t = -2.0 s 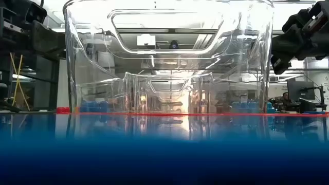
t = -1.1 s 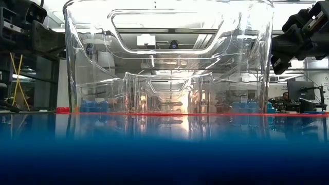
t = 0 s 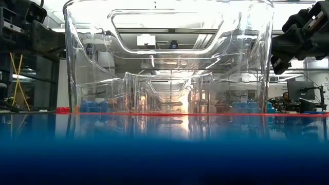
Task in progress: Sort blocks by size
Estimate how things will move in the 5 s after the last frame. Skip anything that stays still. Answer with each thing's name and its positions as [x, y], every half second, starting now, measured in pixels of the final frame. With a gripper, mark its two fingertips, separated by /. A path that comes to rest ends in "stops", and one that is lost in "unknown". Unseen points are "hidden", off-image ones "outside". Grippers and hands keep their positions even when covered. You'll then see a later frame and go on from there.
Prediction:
long light blue block: [252, 107] [252, 107] [252, 107] [252, 107] [252, 107] [252, 107] [252, 107] [252, 107] [251, 107] [251, 103] [250, 94]
robot's right gripper: [258, 48]/[258, 48] [258, 48]/[258, 48] [258, 48]/[258, 48] [258, 48]/[258, 48] [259, 24]/[259, 24] [245, 70]/[249, 73] [237, 95]/[239, 97] [242, 105]/[239, 104] [243, 110]/[240, 108] [252, 119]/[244, 116] [238, 104]/[235, 103]

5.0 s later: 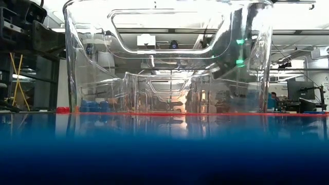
long light blue block: [250, 94] [186, 53] [168, 103] [168, 110] stops
small green block: hidden [243, 110] [243, 110] [243, 110] [243, 110] [243, 110] [245, 110] [223, 102] [194, 93] [179, 92] [184, 103]
robot's left gripper: [76, 40]/[76, 40] [76, 40]/[76, 40] [76, 40]/[76, 40] [77, 40]/[76, 40] [80, 18]/[80, 17] [93, 43]/[93, 37] [102, 48]/[105, 39] [116, 39]/[119, 31] [115, 46]/[117, 43] [104, 64]/[106, 62] [107, 97]/[102, 98]
robot's right gripper: [238, 104]/[235, 103] [172, 48]/[174, 52] [158, 45]/[165, 56] [190, 43]/[199, 50] [230, 98]/[245, 99] [232, 112]/[245, 112] [241, 119]/[250, 118] [232, 108]/[238, 108] [176, 62]/[180, 67] [165, 61]/[174, 71] [158, 33]/[165, 45]

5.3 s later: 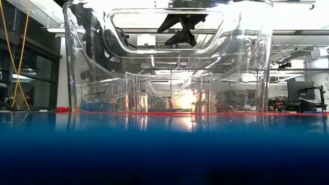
long blue block: [95, 106] [94, 106] [98, 102] [124, 81] [150, 60] [160, 83] [158, 108] [157, 110] stops
robot's left gripper: [107, 103]/[101, 104] [107, 94]/[102, 96] [98, 112]/[92, 114] [105, 105]/[103, 106] [150, 42]/[151, 39] [174, 69]/[177, 66] [164, 56]/[167, 47] [161, 47]/[164, 37] [160, 48]/[163, 38] [156, 40]/[160, 31] [135, 14]/[139, 4]
robot's right gripper: [158, 33]/[165, 45] [158, 34]/[165, 45] [158, 34]/[165, 45] [157, 26]/[164, 38] [184, 27]/[191, 36] [226, 40]/[235, 49] outside outside outside outside [312, 46]/[327, 56]

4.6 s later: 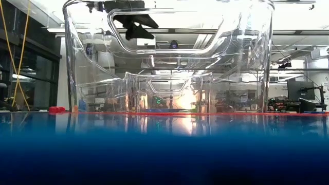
blue block: hidden [207, 30] [185, 66] [162, 104] [160, 110] stops
blue block: hidden hidden hidden hidden hidden hidden hidden hidden [50, 44] [116, 57] [167, 73]
robot's left gripper: [153, 36]/[157, 27] [132, 8]/outside outside [46, 24]/[52, 2] outside outside outside outside [27, 48]/[33, 45] [148, 36]/[150, 33] [165, 64]/[171, 57]
robot's right gripper: outside [249, 29]/[258, 40] [176, 61]/[181, 68] [164, 43]/[175, 56] [175, 49]/[186, 60] [176, 50]/[186, 60] [175, 50]/[186, 60] [176, 50]/[186, 60] [177, 27]/[186, 40] [186, 21]/[196, 34] [186, 23]/[197, 35]

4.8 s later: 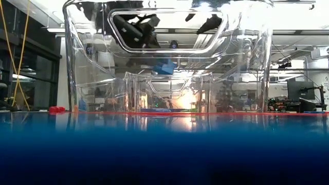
blue block: [164, 67] [170, 82] [175, 97] [178, 106] stops
blue block: [82, 105] [82, 105] [82, 105] [82, 105] [82, 105] [82, 105] [84, 105] [114, 86] [157, 67] [170, 87] [163, 101]
robot's left gripper: [163, 65]/[167, 60] [147, 58]/[152, 46] [55, 69]/[46, 57] [75, 89]/[88, 88] [73, 100]/[89, 100] [72, 108]/[88, 107] [79, 111]/[89, 110] [118, 73]/[122, 71] [168, 66]/[171, 63] [169, 74]/[178, 66] [140, 48]/[147, 36]
robot's right gripper: [186, 23]/[197, 35] [187, 23]/[197, 35] [190, 27]/[199, 38] [187, 34]/[197, 44] [184, 41]/[195, 51] [185, 42]/[195, 51] [185, 42]/[195, 51] [188, 26]/[197, 39] [213, 26]/[225, 35] [220, 29]/[232, 37] [278, 39]/[288, 59]

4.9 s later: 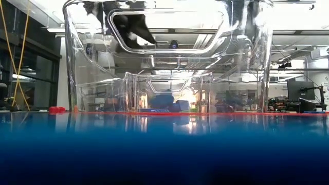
large red block: hidden hidden hidden hidden hidden hidden [202, 40] [177, 79] [168, 102] [168, 105] [168, 105]
robot's left gripper: [146, 54]/[153, 43] [129, 48]/[136, 35] [130, 52]/[138, 40] [130, 51]/[137, 40] [130, 51]/[137, 40] [130, 52]/[137, 41] [130, 52]/[137, 41] [131, 47]/[138, 31] [98, 29]/[99, 8] outside outside
robot's right gripper: [249, 33]/[259, 52] outside outside outside outside outside [230, 46]/[237, 54] [174, 63]/[180, 74] [176, 38]/[183, 52] [184, 39]/[190, 50] [182, 21]/[187, 38]

